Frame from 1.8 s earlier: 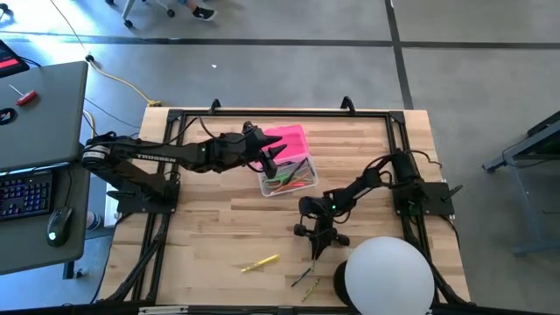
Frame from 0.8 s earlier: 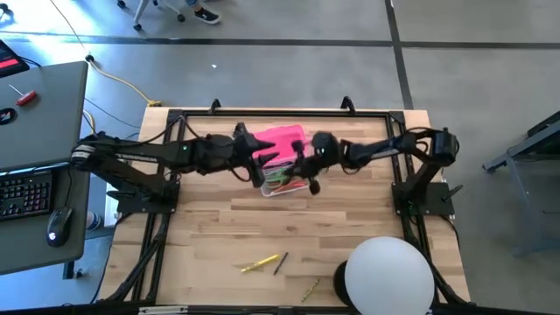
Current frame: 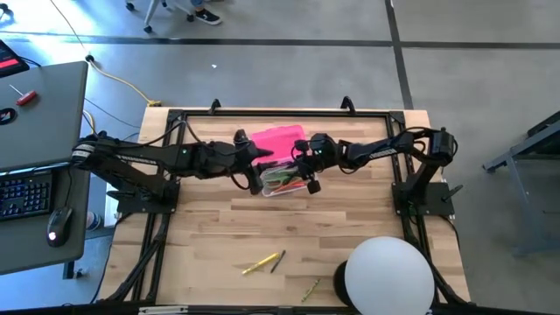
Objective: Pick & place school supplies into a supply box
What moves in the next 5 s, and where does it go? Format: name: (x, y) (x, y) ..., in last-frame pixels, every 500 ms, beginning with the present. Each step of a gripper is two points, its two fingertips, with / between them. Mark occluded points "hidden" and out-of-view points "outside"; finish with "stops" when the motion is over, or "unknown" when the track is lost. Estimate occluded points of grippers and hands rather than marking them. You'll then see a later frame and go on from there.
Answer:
yellow marker: (261, 263) (261, 263) (261, 263) (261, 263) (262, 260) (269, 243) (273, 230) (281, 221) (286, 215) (287, 215) (286, 204)
robot's left gripper: (273, 152)/(277, 162) (267, 222)/(268, 232) (267, 252)/(269, 261) (265, 259)/(268, 268) (263, 257)/(265, 260) (269, 235)/(271, 241) (274, 222)/(276, 228) (283, 213)/(285, 219) (286, 210)/(288, 216) (285, 218)/(285, 219) (291, 213)/(291, 215)
robot's right gripper: (287, 176)/(286, 171) (288, 177)/(287, 171) (289, 178)/(287, 172) (289, 177)/(287, 171) (288, 177)/(286, 171) (288, 177)/(286, 171) (288, 177)/(286, 171) (288, 177)/(286, 171) (288, 177)/(286, 171) (286, 179)/(285, 173) (293, 203)/(290, 196)

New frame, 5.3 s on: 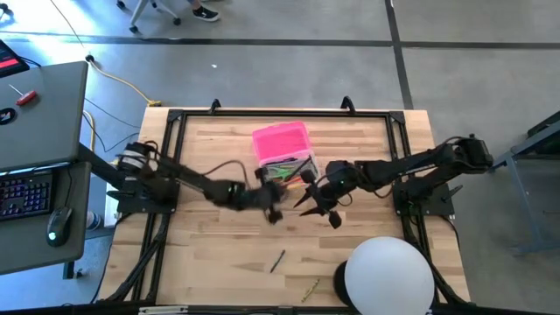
yellow marker: (287, 188) (290, 172) stops
dark crayon: (277, 262) (277, 262) (277, 262) (277, 262) (277, 262) (278, 241) (278, 221) (278, 178) (287, 172) stops
robot's left gripper: (287, 188)/(288, 190) (290, 165)/(292, 169) (289, 153)/(293, 160) (269, 128)/(275, 136) (264, 132)/(269, 140) (265, 133)/(270, 141) (258, 134)/(263, 142) (257, 153)/(262, 162) stops
robot's right gripper: (299, 214)/(295, 207) (305, 226)/(301, 220) (300, 247)/(294, 242) (277, 263)/(272, 258) (278, 268)/(273, 264) (279, 264)/(278, 263) (276, 239)/(276, 239) (281, 179)/(281, 178) (291, 173)/(291, 171) (297, 210)/(294, 205) (309, 256)/(304, 253)

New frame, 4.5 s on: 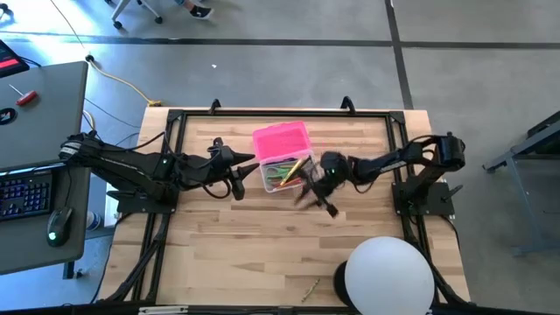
yellow-green crayon: (311, 290) (311, 290) (311, 290) (311, 290) (311, 290) (306, 286) (292, 281) (277, 279) (267, 277) (257, 276) (252, 275)
white globe lamp: (386, 277) (386, 277) (386, 277) (386, 277) (386, 277) (380, 274) (369, 267) (366, 264) stops
robot's left gripper: (255, 156)/(259, 165) (255, 156)/(259, 164) (255, 155)/(260, 163) (255, 156)/(260, 164) (255, 156)/(260, 164) (255, 156)/(260, 165) (254, 157)/(259, 166) (254, 158)/(258, 167) (253, 173)/(256, 182) (241, 241)/(245, 249) (251, 270)/(254, 275)
robot's right gripper: (297, 210)/(294, 205) (309, 256)/(304, 253) (309, 278)/(304, 275) (313, 292)/(309, 291) (312, 292)/(308, 290) (309, 286)/(305, 284) (295, 261)/(293, 260) (293, 265)/(289, 263) (285, 266)/(281, 264) (277, 233)/(274, 230) (285, 230)/(282, 228)

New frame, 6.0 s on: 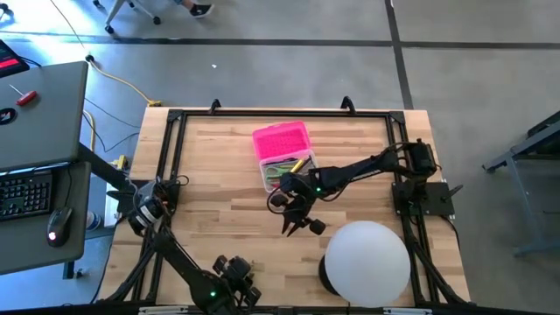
yellow-green crayon: (251, 273) (252, 264) (253, 254) (252, 250) (251, 250) (250, 249) (267, 219) (283, 188) (296, 164) (294, 165) (292, 166)
robot's left gripper: (249, 269)/(254, 275) (248, 259)/(250, 261) (248, 239)/(255, 244) (244, 244)/(251, 250) (245, 245)/(252, 251) (249, 242)/(250, 243) (245, 224)/(246, 225) (286, 182)/(287, 184) (294, 168)/(295, 170) (292, 157)/(298, 164) (276, 132)/(277, 133)
robot's right gripper: (287, 236)/(284, 234) (287, 236)/(284, 234) (290, 238)/(288, 236) (295, 240)/(292, 238) (295, 240)/(292, 238) (302, 236)/(299, 234) (312, 183)/(311, 180) (329, 177)/(329, 173) (333, 179)/(333, 176) (334, 184)/(334, 181) (333, 170)/(333, 167)

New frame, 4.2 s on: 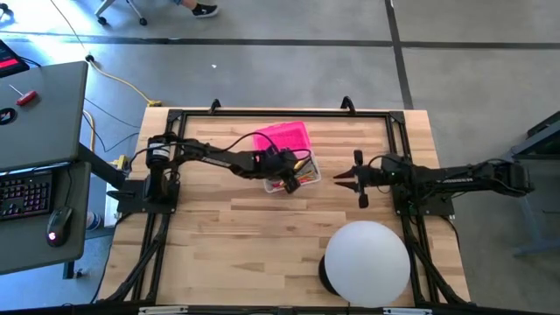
robot's left gripper: (293, 165)/(297, 170) (290, 148)/(295, 154) (262, 120)/(263, 121) (233, 124)/(234, 124) (247, 120)/(247, 120) (250, 129)/(250, 129) (263, 125)/(264, 125) (266, 124)/(267, 124) (259, 129)/(259, 129) (270, 130)/(270, 130) (281, 129)/(281, 130)
robot's right gripper: (334, 182)/(333, 178) (333, 179)/(333, 176) (331, 171)/(331, 169) (318, 172)/(318, 172) (318, 178)/(318, 178) (319, 186)/(319, 186) (313, 196)/(313, 196) (305, 198)/(305, 198) (305, 198)/(305, 198) (307, 193)/(307, 193) (307, 192)/(307, 192)

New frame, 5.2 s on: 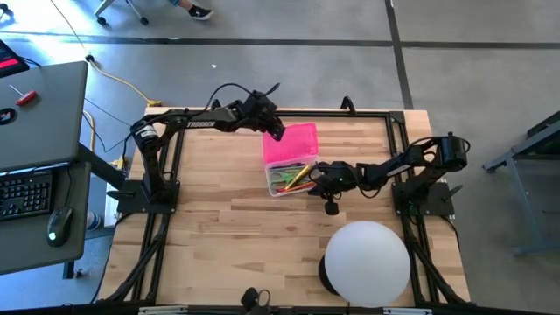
clear supply box with pink lid: (291, 160) (292, 162) (293, 158) (296, 152) (299, 146) stops
robot's left gripper: (285, 130)/(285, 130) (285, 137)/(285, 137) (288, 139)/(288, 139) (293, 164)/(293, 164) (296, 153)/(296, 154) (289, 144)/(290, 144) (290, 149)/(290, 149) (259, 131)/(259, 131) (236, 161)/(236, 161) (231, 166)/(231, 166) (231, 174)/(232, 177)
robot's right gripper: (307, 192)/(307, 192) (308, 192)/(308, 192) (308, 192)/(308, 192) (310, 184)/(310, 184) (306, 194)/(306, 194) (313, 147)/(313, 147) (313, 154)/(313, 154) (346, 137)/(346, 137) (361, 147)/(361, 147) (356, 151)/(356, 151) (356, 151)/(356, 151)

